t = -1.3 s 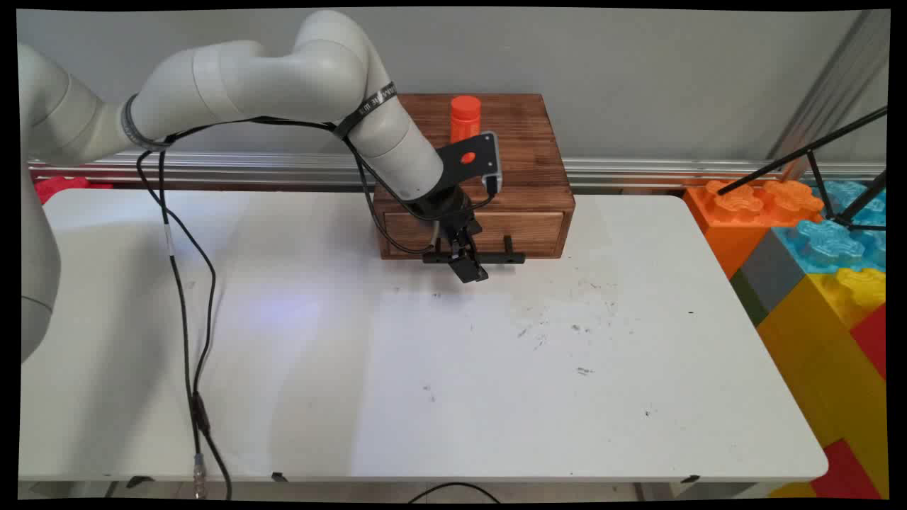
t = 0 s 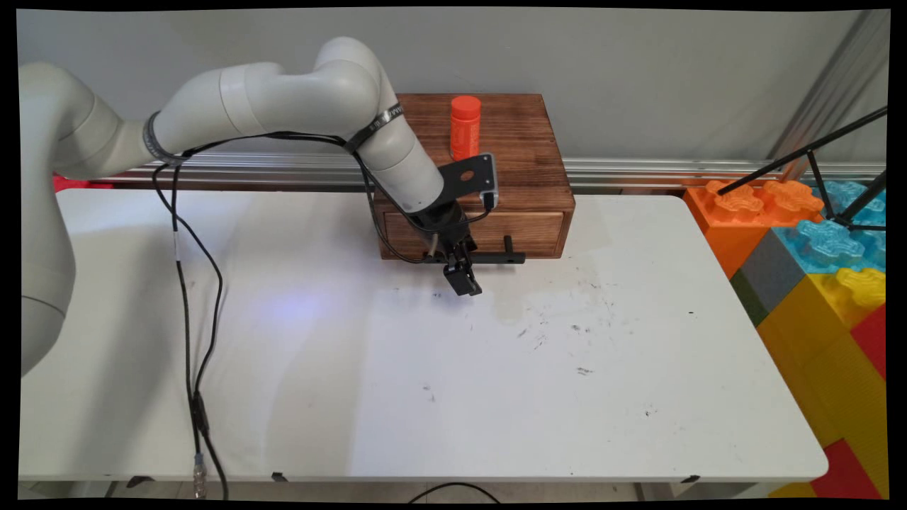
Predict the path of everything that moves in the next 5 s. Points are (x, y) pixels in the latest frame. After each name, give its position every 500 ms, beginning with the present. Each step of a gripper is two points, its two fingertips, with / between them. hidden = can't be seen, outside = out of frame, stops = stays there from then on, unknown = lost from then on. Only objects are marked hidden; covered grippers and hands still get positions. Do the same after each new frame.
wooden drawer with black handle: (473, 188) (473, 188) (473, 188) (473, 196) (475, 205) (476, 214) (477, 223) (478, 230) (478, 237) (480, 247) (481, 260)
blue box: hidden hidden hidden hidden hidden hidden (459, 217) (459, 219) (460, 225) (461, 232) (462, 242)
yellow snack packet: hidden hidden hidden hidden hidden hidden (455, 232) (455, 236) (456, 242) (456, 251) (456, 263)
black robot gripper: (472, 292)/(462, 254) (475, 298)/(465, 255) (482, 305)/(472, 256) (485, 317)/(475, 266) (485, 336)/(475, 279) (481, 349)/(472, 291) (476, 363)/(469, 303) (476, 375)/(469, 312) (477, 387)/(470, 322) (478, 404)/(472, 335) (477, 424)/(472, 354)

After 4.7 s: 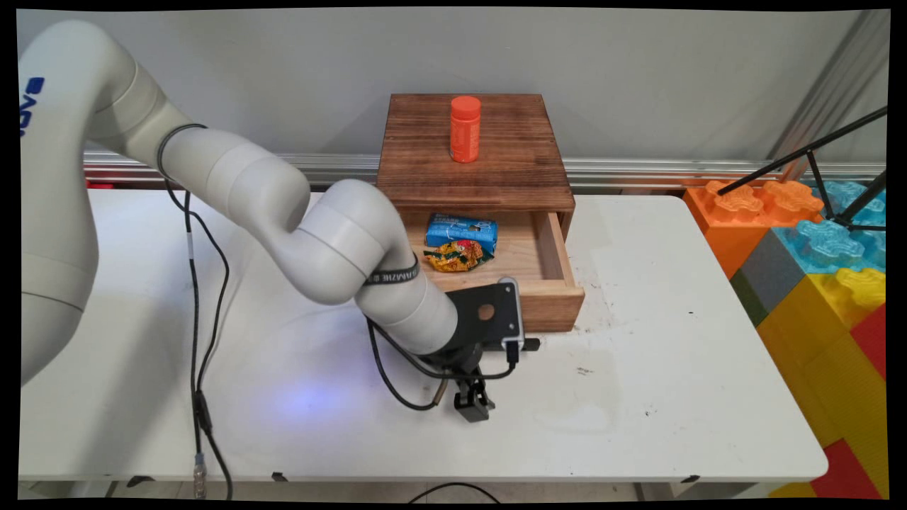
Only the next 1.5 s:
wooden drawer with black handle: (480, 252) (481, 266) (483, 281) (485, 292)
blue box: (462, 237) (462, 247) (463, 259) (463, 268)
yellow snack packet: (456, 256) (456, 269) (457, 283) (458, 293)
black robot gripper: (479, 412)/(473, 343) (476, 435)/(471, 363) (473, 458)/(470, 384) (472, 475)/(469, 398)

